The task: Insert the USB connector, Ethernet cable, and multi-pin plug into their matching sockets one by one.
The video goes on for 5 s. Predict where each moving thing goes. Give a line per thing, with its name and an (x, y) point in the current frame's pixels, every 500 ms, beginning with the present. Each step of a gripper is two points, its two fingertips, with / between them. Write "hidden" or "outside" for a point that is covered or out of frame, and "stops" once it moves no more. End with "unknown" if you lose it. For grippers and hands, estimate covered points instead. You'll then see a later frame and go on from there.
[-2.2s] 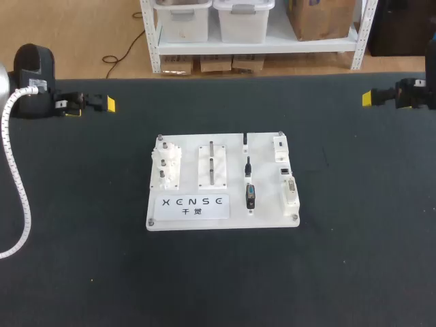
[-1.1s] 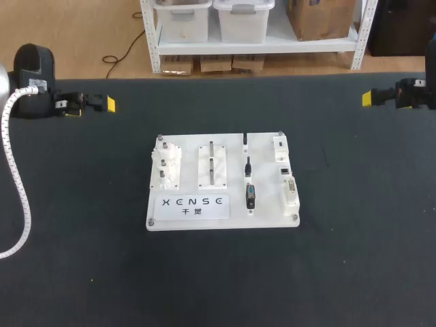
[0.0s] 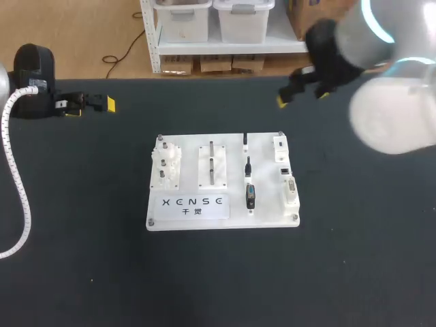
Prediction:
robot's right gripper: (286, 103)/(320, 95) (256, 127)/(292, 120) (237, 131)/(274, 125) (231, 137)/(268, 135) (228, 135)/(266, 136) (229, 136)/(266, 136) (230, 137)/(267, 141) (229, 135)/(266, 136) (230, 137)/(257, 137) (237, 139)/(256, 138) (241, 141)/(255, 141)

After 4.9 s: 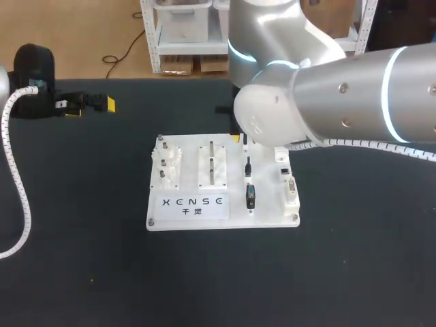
black USB connector: (245, 139) (246, 138) (246, 134) (252, 127) (268, 126) (281, 130) (286, 137) stops
robot's right gripper: (240, 141)/(255, 141) (246, 140)/(249, 140) (246, 133)/(249, 133) (248, 124)/(252, 124) (268, 125)/(272, 126) (279, 129)/(283, 129) (285, 136)/(288, 136) stops

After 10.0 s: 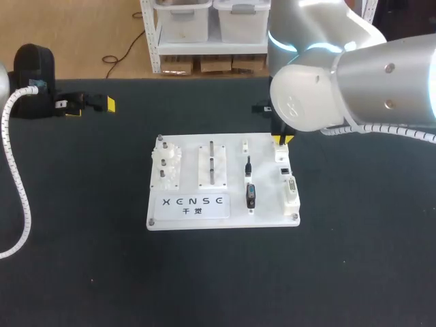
robot's right gripper: (281, 142)/(285, 142) (270, 140)/(295, 140) (251, 133)/(290, 133) (234, 143)/(274, 143) (230, 162)/(271, 162) (234, 168)/(272, 166) (243, 170)/(263, 168) (245, 171)/(257, 169) (245, 172)/(254, 171) (247, 171)/(254, 170) (247, 168)/(253, 168)

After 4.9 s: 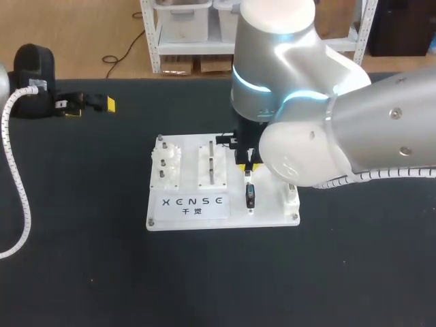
black Ethernet plug: (249, 165) (248, 159) (269, 151) (284, 153) (287, 161) (287, 163) (288, 161) (286, 161) (287, 163) stops
robot's right gripper: (246, 169)/(252, 169) (246, 163)/(252, 162) (260, 153)/(267, 153) (283, 154)/(289, 154) (285, 163)/(291, 163) (284, 165)/(290, 165) (286, 163)/(293, 163) (284, 163)/(290, 163) (285, 167)/(291, 167) stops

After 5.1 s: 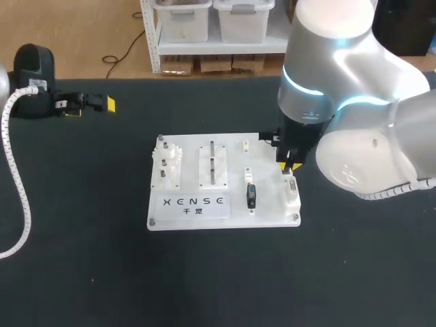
robot's right gripper: (287, 167)/(293, 167) (287, 170)/(294, 170) (287, 169)/(294, 169) (283, 167)/(300, 168) (264, 158)/(305, 160) (246, 163)/(288, 162) (239, 171)/(281, 169) (233, 179)/(275, 175) (231, 186)/(273, 182) (233, 186)/(275, 185) (234, 187)/(276, 186)

